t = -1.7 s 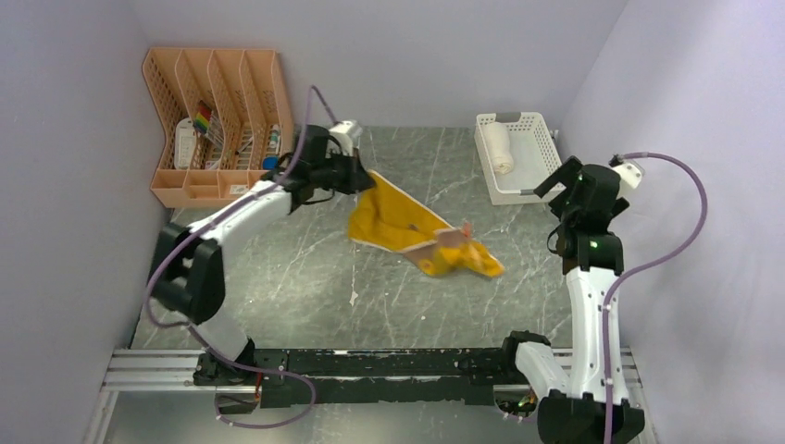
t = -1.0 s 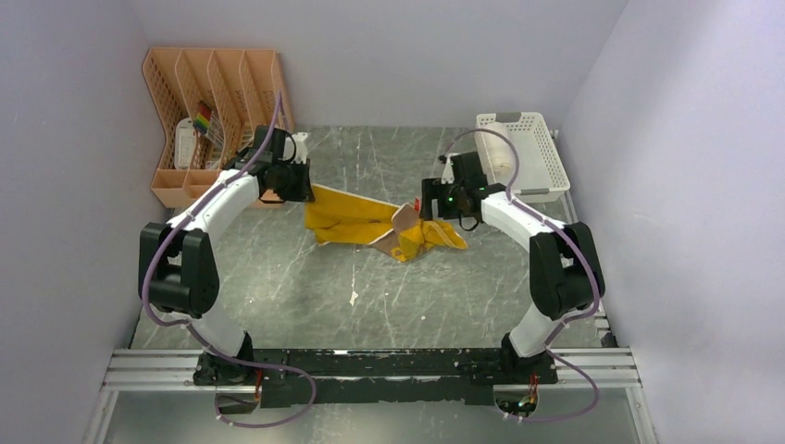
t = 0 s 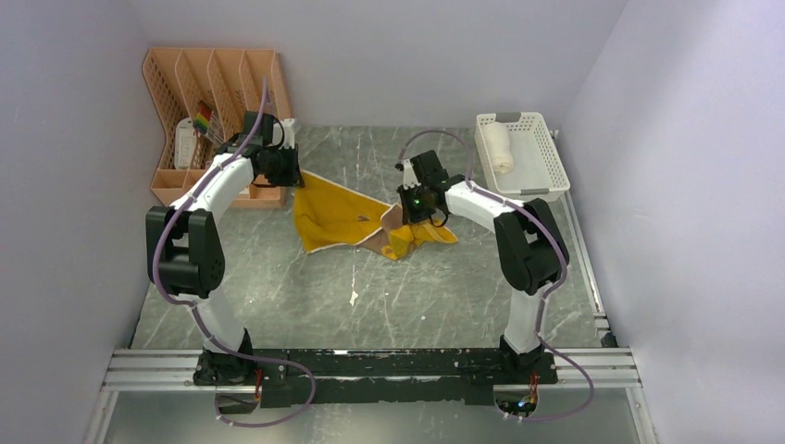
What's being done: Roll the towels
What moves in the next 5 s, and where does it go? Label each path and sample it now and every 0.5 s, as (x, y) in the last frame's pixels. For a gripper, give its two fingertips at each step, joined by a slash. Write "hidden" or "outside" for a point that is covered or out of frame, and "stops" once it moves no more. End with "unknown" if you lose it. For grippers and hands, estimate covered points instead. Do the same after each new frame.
yellow and brown bear towel: (361, 220) (351, 216) (345, 212) (345, 209) (345, 207) (340, 235) (339, 242) (339, 242) (339, 242) (342, 220) (346, 192)
robot's left gripper: (303, 185)/(303, 185) (297, 180)/(297, 180) (296, 182)/(296, 182) (295, 183)/(295, 183) (292, 182)/(292, 182) (289, 177)/(289, 177) (285, 177)/(285, 177) (286, 178)/(286, 178) (286, 178)/(286, 178) (286, 179)/(286, 179) (283, 161)/(283, 161)
robot's right gripper: (403, 222)/(405, 221) (412, 234)/(417, 232) (383, 231)/(409, 222) (397, 238)/(399, 238) (406, 205)/(407, 205) (417, 258)/(453, 249) (413, 260)/(439, 260) (415, 284)/(433, 281) (417, 276)/(431, 273) (417, 276)/(418, 275) (446, 203)/(448, 203)

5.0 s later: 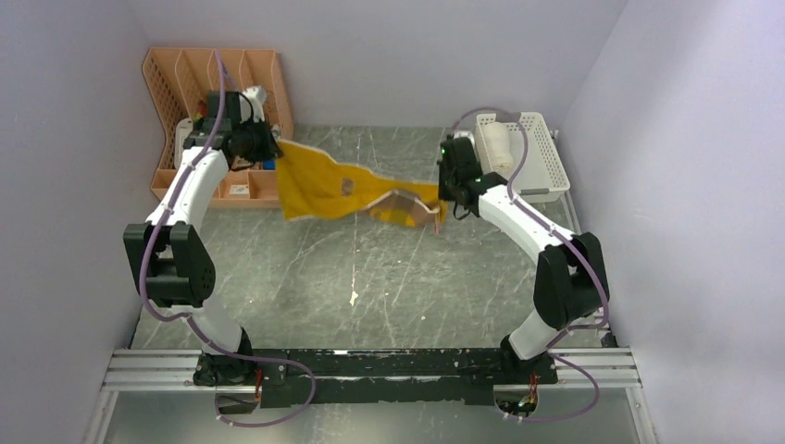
yellow and brown bear towel: (346, 190) (355, 205) (362, 222) (369, 218) (375, 212) (380, 205) (386, 206) stops
robot's left gripper: (282, 153)/(282, 153) (251, 132)/(251, 132) (260, 212)/(260, 212) (285, 209)/(285, 209) (297, 177)/(297, 177) (303, 170)/(304, 170) (307, 161)/(313, 160) (311, 152)/(320, 151) (321, 161)/(329, 160) (315, 164)/(327, 163) (317, 167)/(318, 166)
robot's right gripper: (447, 190)/(448, 190) (479, 152)/(481, 153) (490, 181)/(492, 182) (458, 204)/(460, 204) (462, 183)/(463, 183) (466, 175)/(467, 175) (472, 178)/(473, 178) stops

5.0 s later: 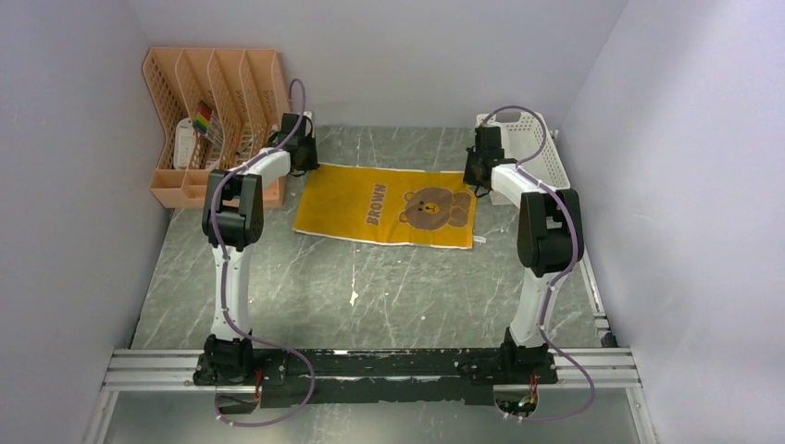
yellow and brown bear towel: (386, 206) (387, 203) (391, 184) (391, 194) (391, 200) stops
robot's left gripper: (316, 166)/(319, 166) (316, 166)/(316, 166) (306, 145)/(306, 145) (304, 170)/(304, 170) (307, 193)/(307, 193) (305, 199)/(305, 199) (305, 210)/(305, 210) (294, 195)/(311, 192) (304, 210)/(317, 207) (308, 214)/(320, 210) (295, 208)/(307, 204)
robot's right gripper: (470, 179)/(472, 180) (471, 174)/(472, 175) (473, 149)/(475, 149) (473, 171)/(475, 171) (475, 188)/(477, 188) (478, 199)/(480, 199) (477, 206)/(484, 206) (475, 190)/(495, 189) (465, 182)/(487, 180) (458, 186)/(480, 182) (454, 189)/(475, 185)

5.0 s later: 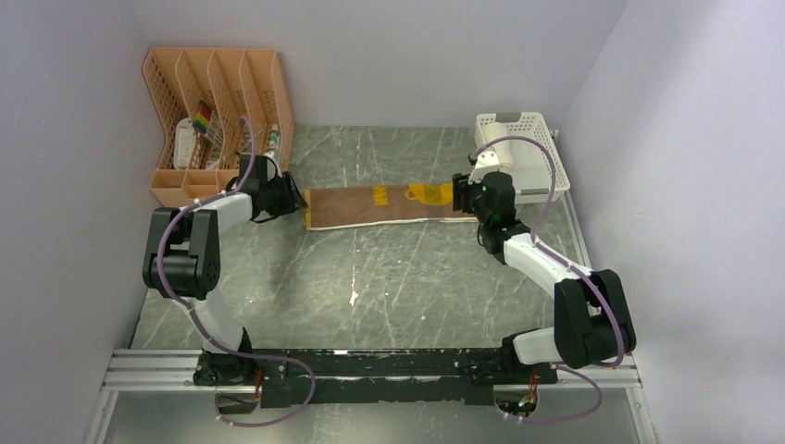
yellow and brown bear towel: (391, 205) (391, 205) (387, 206) (363, 209) (347, 215) (350, 217) (364, 215) (374, 209) (378, 208) stops
robot's left gripper: (296, 209)/(308, 205) (304, 213)/(311, 210) (303, 215)/(303, 215) (270, 206)/(270, 206) (245, 232)/(245, 232) (268, 209)/(268, 209) (349, 191)/(349, 191) (386, 175)/(386, 175) (412, 185)/(412, 185) (417, 197)/(417, 197) (408, 186)/(426, 179)
robot's right gripper: (454, 189)/(475, 185) (454, 190)/(474, 186) (454, 192)/(474, 187) (444, 191)/(464, 185) (434, 192)/(454, 186) (436, 193)/(456, 187) stops

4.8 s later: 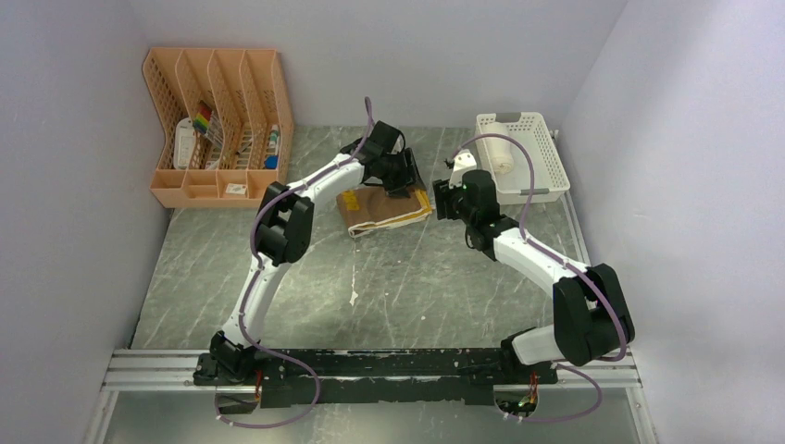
yellow and brown bear towel: (384, 209) (384, 209) (384, 209) (384, 209) (383, 209) (383, 209) (383, 209) (377, 217) (370, 229) stops
robot's left gripper: (412, 196)/(427, 189) (362, 166)/(377, 157) (362, 193)/(370, 187) (347, 218)/(354, 212) (326, 213)/(334, 206) (327, 204)/(341, 196) (337, 209)/(340, 207) (330, 227)/(330, 227) (340, 261)/(340, 261) stops
robot's right gripper: (437, 199)/(457, 193) (412, 178)/(424, 174) (385, 182)/(394, 178) (384, 195)/(393, 192) (388, 193)/(399, 192) (387, 193)/(397, 191) (388, 193)/(398, 191) (390, 182)/(402, 178) (388, 237)/(399, 224) (387, 290)/(392, 269) (377, 279)/(381, 259)

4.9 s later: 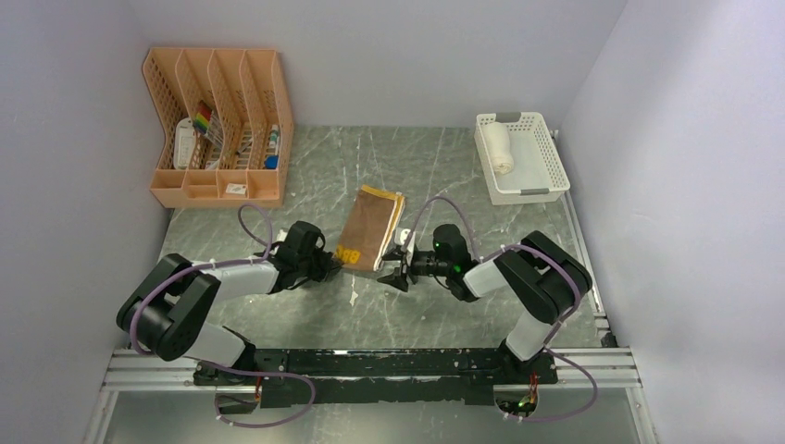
robot's left gripper: (341, 263)/(341, 263) (343, 262)/(343, 262) (344, 262)/(344, 262) (338, 271)/(345, 257) (335, 260)/(344, 247) (360, 246)/(366, 241) (368, 247)/(372, 244) (375, 244)/(378, 241) (371, 239)/(377, 235) (339, 222)/(339, 222) (351, 233)/(351, 233)
robot's right gripper: (377, 279)/(381, 259) (380, 285)/(384, 266) (378, 282)/(381, 264) (377, 283)/(379, 266) (377, 287)/(378, 270) (376, 287)/(377, 268) (375, 287)/(376, 269) (376, 292)/(375, 274) (382, 271)/(388, 251) (369, 252)/(373, 244) (366, 258)/(367, 256)

